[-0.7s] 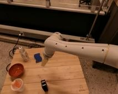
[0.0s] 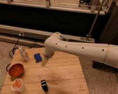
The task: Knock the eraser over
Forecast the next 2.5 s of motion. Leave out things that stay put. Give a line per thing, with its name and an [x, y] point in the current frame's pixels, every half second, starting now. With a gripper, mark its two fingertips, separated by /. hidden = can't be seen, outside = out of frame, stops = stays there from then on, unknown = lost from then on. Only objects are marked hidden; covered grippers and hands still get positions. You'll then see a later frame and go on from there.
robot's right gripper: [47, 53]/[43, 66] [47, 53]/[43, 66] [47, 53]/[43, 66] [48, 53]/[45, 66] [48, 65]/[48, 76] [47, 81]/[48, 84]

